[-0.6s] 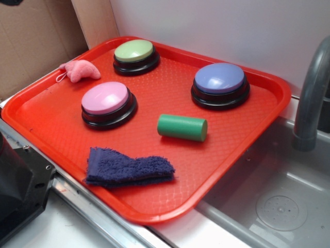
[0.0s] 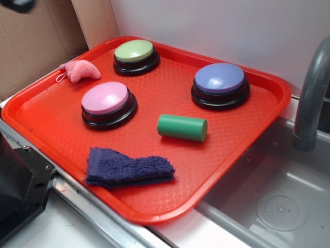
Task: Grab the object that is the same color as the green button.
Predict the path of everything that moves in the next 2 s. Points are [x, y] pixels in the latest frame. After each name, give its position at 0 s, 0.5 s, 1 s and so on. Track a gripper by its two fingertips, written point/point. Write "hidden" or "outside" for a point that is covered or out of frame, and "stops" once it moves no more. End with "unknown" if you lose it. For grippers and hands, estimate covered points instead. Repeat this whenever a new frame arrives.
robot's right gripper: [21, 5]/[43, 19] [134, 37]/[133, 70] [164, 89]/[154, 122] [187, 116]/[179, 147] [190, 128]/[186, 152]

